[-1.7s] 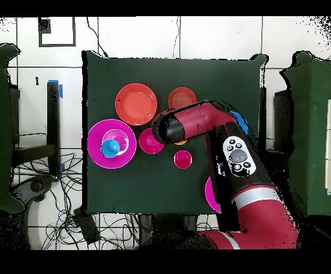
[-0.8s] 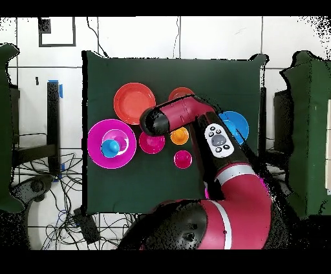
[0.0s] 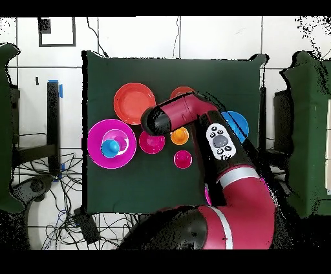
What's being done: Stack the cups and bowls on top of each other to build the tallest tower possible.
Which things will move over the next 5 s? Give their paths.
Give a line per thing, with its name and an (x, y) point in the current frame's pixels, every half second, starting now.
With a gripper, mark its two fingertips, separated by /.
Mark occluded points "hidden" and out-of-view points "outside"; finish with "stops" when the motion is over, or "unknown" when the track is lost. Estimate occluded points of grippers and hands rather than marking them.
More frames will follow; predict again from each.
small red bowl: (183, 100) (183, 100) (183, 100) (183, 100) (180, 106) (180, 111) (180, 99) (181, 96) (182, 99) stops
gripper: (162, 112)/(171, 109) (166, 108)/(176, 105) (171, 107)/(181, 105) (168, 114)/(177, 111) (167, 119)/(175, 116) (168, 118)/(177, 115) (171, 113)/(180, 110) (174, 107)/(183, 103) (169, 107)/(178, 103) (167, 107)/(175, 103) (166, 108)/(174, 103)

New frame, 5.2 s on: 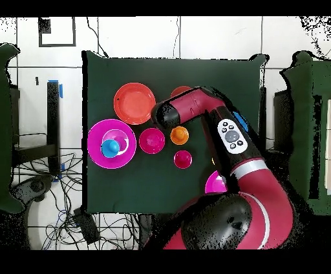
small red bowl: (183, 100) (182, 99) (179, 97) (176, 94) hidden hidden (157, 109) (145, 120) (136, 125) (128, 128) (126, 135)
gripper: (166, 109)/(174, 104) (170, 105)/(170, 105) (169, 105)/(169, 105) (162, 106)/(162, 106) (147, 107)/(147, 107) (147, 107)/(147, 107) (145, 118)/(145, 118) (130, 130)/(130, 130) (119, 135)/(119, 135) (116, 136)/(116, 136) (114, 141)/(114, 141)

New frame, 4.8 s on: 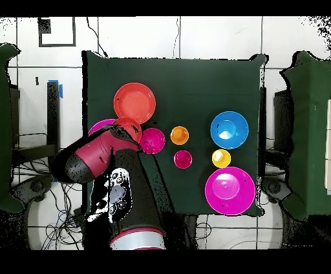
small red bowl: (127, 132) (125, 138) (122, 141) (117, 145) (114, 149) (116, 152) (114, 149) (109, 146) (110, 146) (115, 143) (118, 141)
gripper: (114, 139)/(114, 139) (113, 144)/(113, 144) (110, 147)/(110, 147) (105, 150)/(105, 150) (103, 156)/(103, 156) (106, 158)/(106, 158) (104, 152)/(104, 152) (98, 150)/(98, 150) (100, 149)/(100, 149) (96, 151)/(104, 148) (98, 150)/(107, 147)

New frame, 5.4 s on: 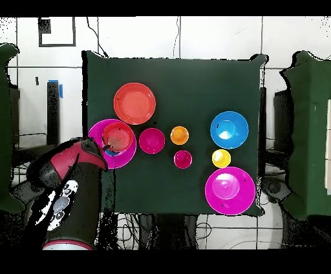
small red bowl: (117, 137) (115, 140) (116, 142) (116, 144) (115, 143) (117, 143) (120, 145) (118, 148) (113, 157) (113, 154) (116, 151)
gripper: (99, 150)/(108, 147) (103, 148)/(103, 148) (103, 148)/(103, 148) (102, 147)/(102, 147) (101, 146)/(101, 146) (103, 146)/(103, 146) (106, 147)/(106, 147) (104, 152)/(104, 152) (98, 162)/(98, 162) (99, 157)/(99, 157) (101, 151)/(101, 151)

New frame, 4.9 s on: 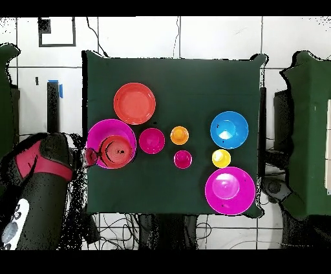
small red bowl: (116, 152) (116, 145) (115, 144) (117, 144) (120, 148) (117, 146) (115, 143) (114, 142) (114, 142) (114, 138) (111, 137)
gripper: (100, 154)/(100, 154) (101, 145)/(101, 145) (99, 144)/(99, 144) (102, 144)/(102, 144) (106, 148)/(106, 148) (103, 147)/(103, 147) (100, 143)/(100, 143) (99, 142)/(99, 142) (99, 142)/(99, 142) (98, 142)/(100, 142) (95, 143)/(102, 142)

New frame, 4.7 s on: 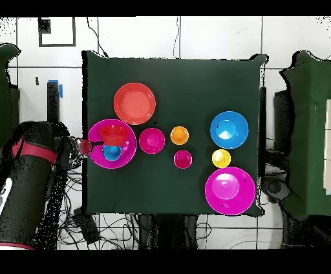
small red bowl: (114, 135) (109, 139) (110, 138) (110, 138) (110, 138) (110, 138) (110, 138) (108, 139) (103, 144) (97, 149) (97, 152)
large magenta bowl: (112, 144) (112, 144) (112, 144) (112, 144) (112, 144) (112, 144) (112, 144) (111, 145) (109, 148) (104, 150) (104, 150)
small blue cup: (112, 151) (111, 156) (110, 156) (110, 156) (110, 156) (110, 156) (110, 156) (112, 158) (117, 157) (118, 152) (116, 152)
gripper: (96, 143)/(102, 142) (95, 143)/(102, 142) (95, 143)/(102, 142) (95, 140)/(102, 140) (100, 134)/(107, 133) (106, 132)/(113, 131) (106, 132)/(114, 132) (106, 140)/(113, 141) (105, 151)/(112, 154) (106, 155)/(106, 155) (106, 158)/(106, 158)

